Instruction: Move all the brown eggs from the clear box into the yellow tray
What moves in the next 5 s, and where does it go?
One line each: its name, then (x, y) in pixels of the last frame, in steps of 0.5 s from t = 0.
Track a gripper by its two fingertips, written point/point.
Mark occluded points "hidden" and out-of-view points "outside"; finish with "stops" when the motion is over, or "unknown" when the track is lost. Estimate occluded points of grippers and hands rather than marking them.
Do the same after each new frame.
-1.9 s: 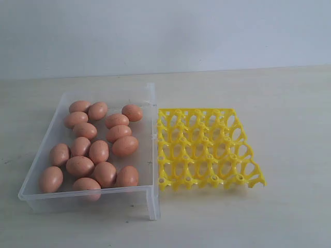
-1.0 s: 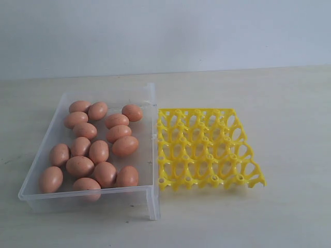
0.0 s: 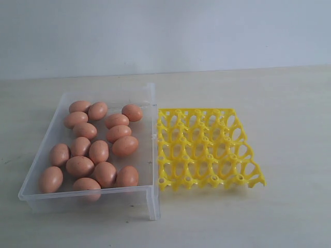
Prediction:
brown egg: (127, 178) (127, 178) (127, 178) (127, 178) (127, 178) (126, 178) (124, 180) (125, 176) (111, 138) (130, 95) (181, 77)
robot's right gripper: outside outside (298, 108)/(301, 107) (153, 131)/(174, 115) (105, 150)/(130, 138) (109, 169)/(134, 159) (108, 182)/(132, 173) (113, 190)/(134, 181) (92, 150)/(114, 139) (97, 85)/(120, 72) (171, 61)/(194, 55)

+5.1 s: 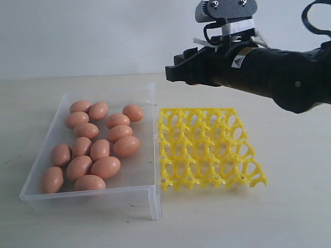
brown egg: (193, 75) (182, 91) (176, 100) (172, 104) (172, 109) (174, 111) (174, 109) (172, 110) (170, 117) stops
robot's right gripper: (175, 62)/(197, 58) (163, 79)/(183, 78) (161, 92)/(179, 89) (156, 93)/(174, 90) (158, 103)/(175, 99) (158, 105)/(176, 100) (159, 100)/(177, 96) (157, 103)/(175, 99) (156, 107)/(177, 103) (109, 118)/(116, 113) (75, 145)/(91, 126)

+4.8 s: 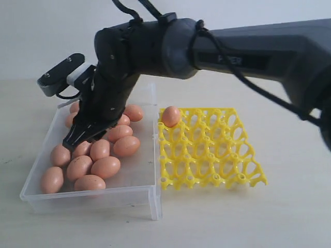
brown egg: (105, 168) (106, 168) (107, 170) (104, 175) (95, 162) (114, 122) (161, 91) (204, 93) (194, 104) (193, 107) (191, 109)
brown egg: (89, 185) (89, 187) (88, 190) (78, 194) (74, 194) (73, 190) (73, 187) stops
robot's right gripper: (87, 137)/(101, 123) (79, 167)/(94, 146) (93, 179)/(104, 157) (88, 189)/(100, 168) (82, 181)/(94, 161) (52, 115)/(71, 95) (166, 75)/(188, 67) (184, 83)/(203, 84) (181, 95)/(199, 95) (180, 97)/(198, 98) (179, 101)/(197, 101)

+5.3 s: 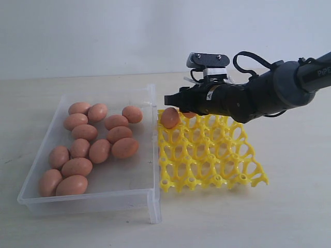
brown egg: (189, 109) (189, 110) (190, 117) (190, 117) (190, 117) (190, 117) (190, 117) hidden hidden (190, 117) (190, 117)
brown egg: (77, 168) (77, 168) (77, 168) (77, 168) (77, 168) (77, 168) (77, 168) (77, 169) (78, 172) (65, 113) (63, 72)
brown egg: (72, 187) (72, 187) (72, 187) (72, 187) (72, 187) (72, 187) (72, 187) (76, 188) (85, 192) (79, 176) (74, 168)
robot's right gripper: (176, 99)/(194, 99) (176, 101)/(194, 101) (174, 102)/(197, 101) (167, 89)/(170, 88) (74, 103)/(95, 90) (68, 157)/(80, 137) (58, 168)/(69, 147) (62, 176)/(73, 152) (63, 184)/(74, 163) (42, 124)/(59, 105) (35, 76)/(56, 61)

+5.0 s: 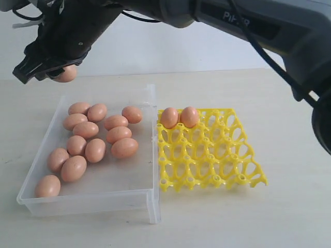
brown egg: (63, 72) (109, 95) (194, 90) (216, 96) (212, 105) (211, 108) (211, 109) (209, 117) stops
robot's right gripper: (35, 76)/(56, 61) (75, 94)/(97, 82) (201, 72)/(222, 70) (197, 88)/(217, 87) (196, 99)/(215, 98) (196, 100)/(214, 100) (196, 101)/(214, 100) (194, 101)/(216, 100) (174, 88)/(176, 87) (71, 106)/(83, 102) (74, 123)/(98, 121)

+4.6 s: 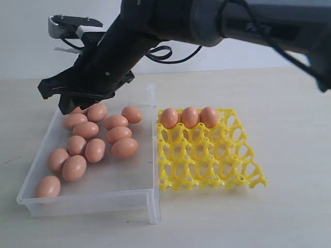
brown egg: (95, 150) (95, 151) (95, 152) (97, 143) (99, 131) (106, 107) (134, 84) (186, 90) (237, 96) (230, 101) (229, 109)
brown egg: (125, 148) (125, 148) (126, 149) (120, 157) (114, 168) (107, 178) (102, 183) (98, 177) (94, 172) stops
brown egg: (119, 135) (120, 135) (121, 134) (122, 134) (122, 133) (122, 134) (122, 137) (121, 142) (119, 146) (121, 141) (121, 138)
robot's right gripper: (61, 109)/(81, 105) (77, 127)/(102, 125) (81, 143)/(105, 142) (84, 148)/(106, 147) (87, 147)/(109, 142) (75, 105)/(98, 97) (162, 69)/(186, 62) (236, 84)/(258, 83) (225, 89)/(245, 89) (217, 98)/(237, 96) (216, 105)/(236, 103)

